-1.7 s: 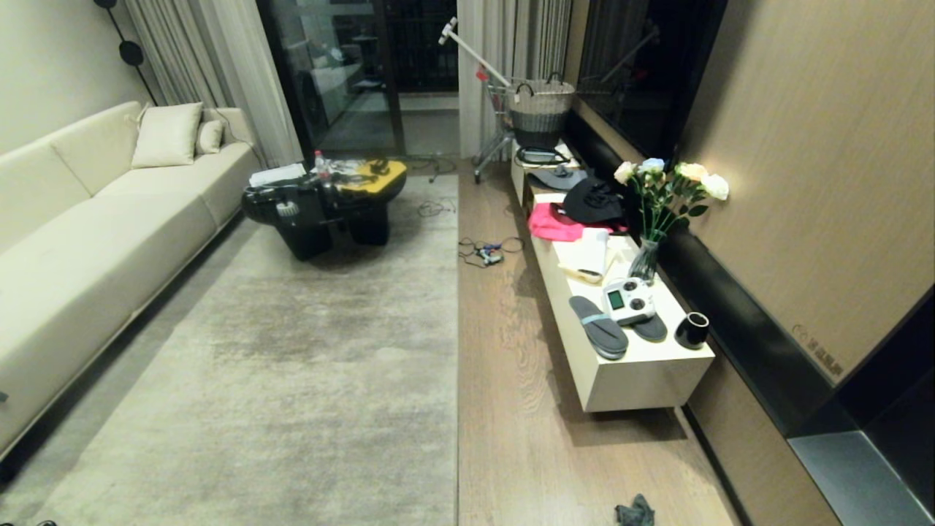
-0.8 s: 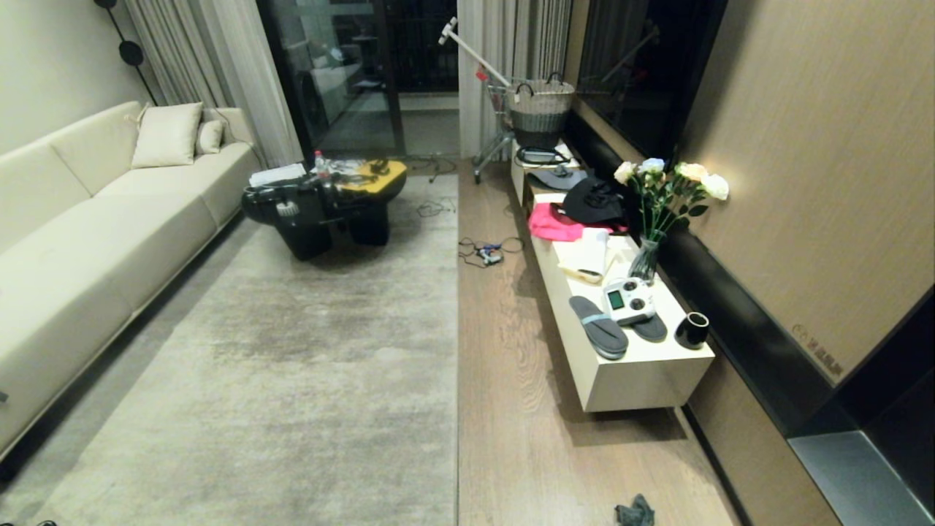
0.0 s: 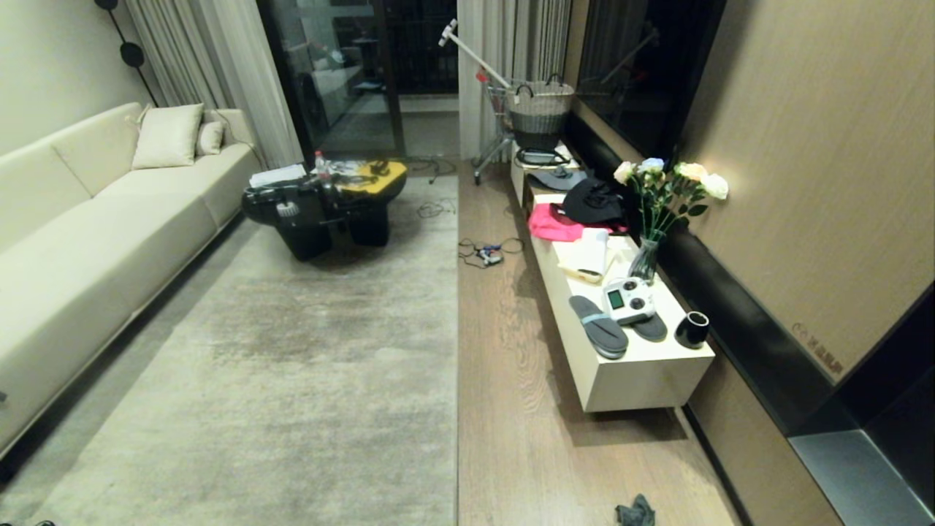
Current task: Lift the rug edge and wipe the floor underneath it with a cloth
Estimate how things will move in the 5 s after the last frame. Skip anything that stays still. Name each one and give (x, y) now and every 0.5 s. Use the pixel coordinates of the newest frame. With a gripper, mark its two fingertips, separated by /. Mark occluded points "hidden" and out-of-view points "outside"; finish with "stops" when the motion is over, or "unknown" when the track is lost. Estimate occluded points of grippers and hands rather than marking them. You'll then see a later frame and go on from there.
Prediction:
dark grey cloth: (636, 517) (637, 514) (641, 510) (647, 506) (656, 497) (664, 488) (669, 482) (671, 480) (671, 479) (671, 475) (673, 455)

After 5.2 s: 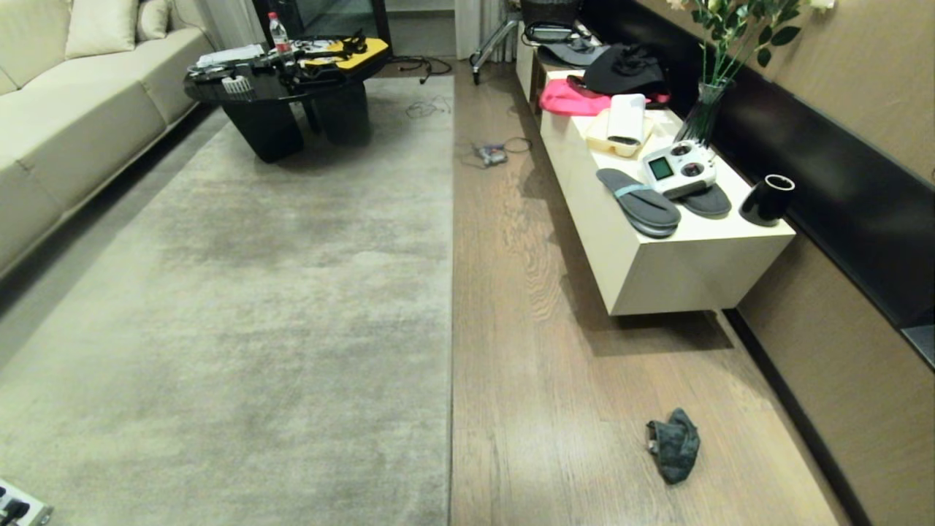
dark grey cloth: (673, 446) (677, 424) (682, 403) (688, 383) (697, 364) (709, 346) (721, 329) (739, 312) (760, 296) (786, 280) (799, 273)

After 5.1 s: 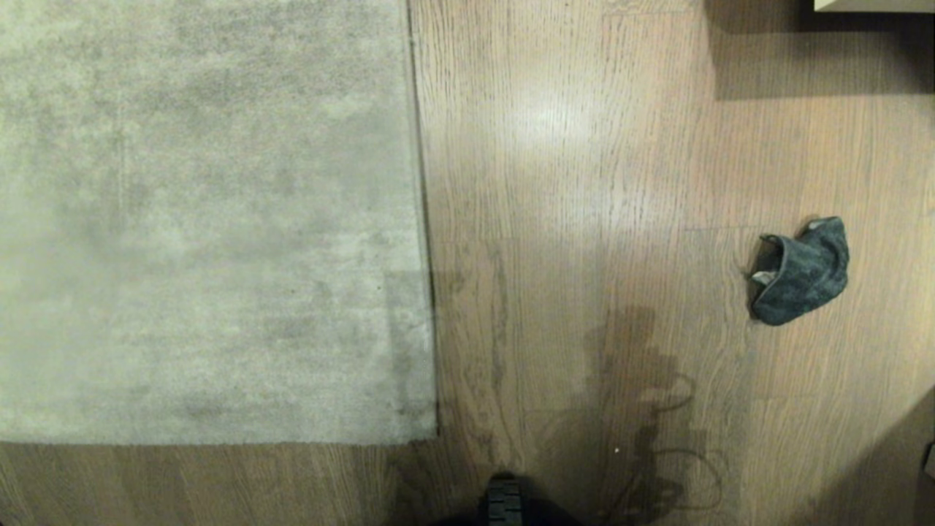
robot's right gripper: outside outside outside outside outside outside outside outside (898, 392)/(899, 392) (865, 402)/(906, 403) (827, 389)/(898, 394)

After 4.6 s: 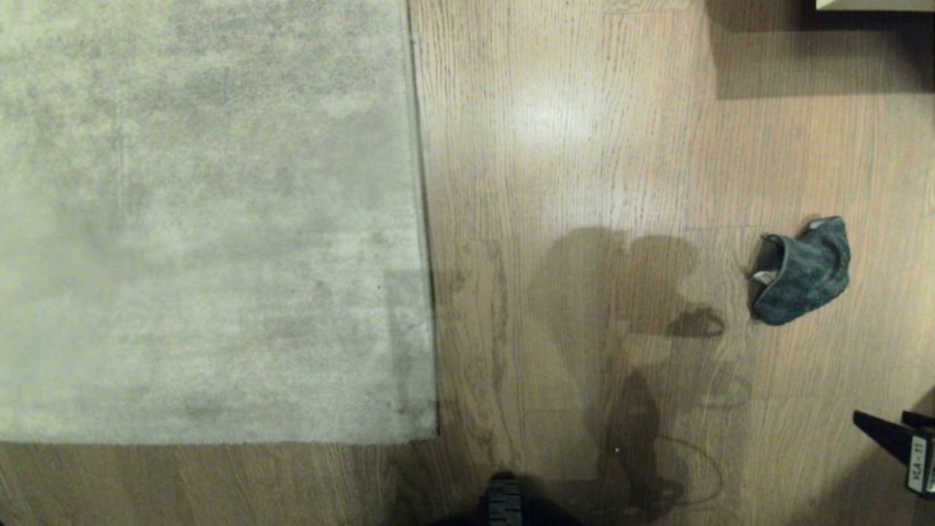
robot's right gripper: (858, 405)/(908, 407) (820, 379)/(893, 385) (806, 336)/(883, 347) (799, 306)/(878, 317) (806, 292)/(888, 302) (804, 286)/(888, 293) (805, 260)/(888, 267) (804, 270)/(886, 275) (792, 284)/(869, 293) (780, 276)/(852, 285) (776, 268)/(846, 277)

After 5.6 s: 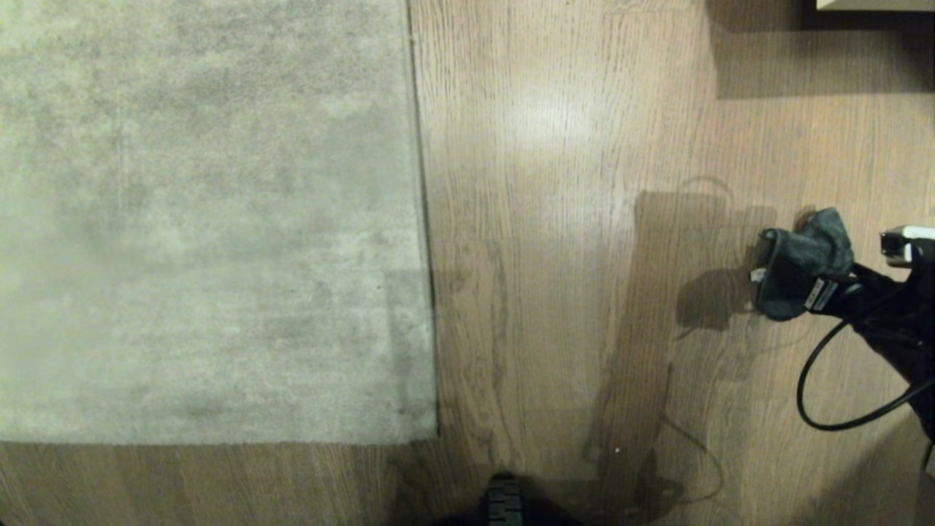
dark grey cloth: (802, 263) (801, 263) (799, 263) (805, 260) (815, 264) (846, 328) (877, 392) (897, 440) (898, 458) (898, 476) (898, 482)
robot's right gripper: (785, 257)/(858, 265) (781, 258)/(853, 266) (791, 255)/(831, 260) (815, 258)/(819, 258) (843, 255)/(847, 255) (915, 271)/(920, 271) outside outside outside stops

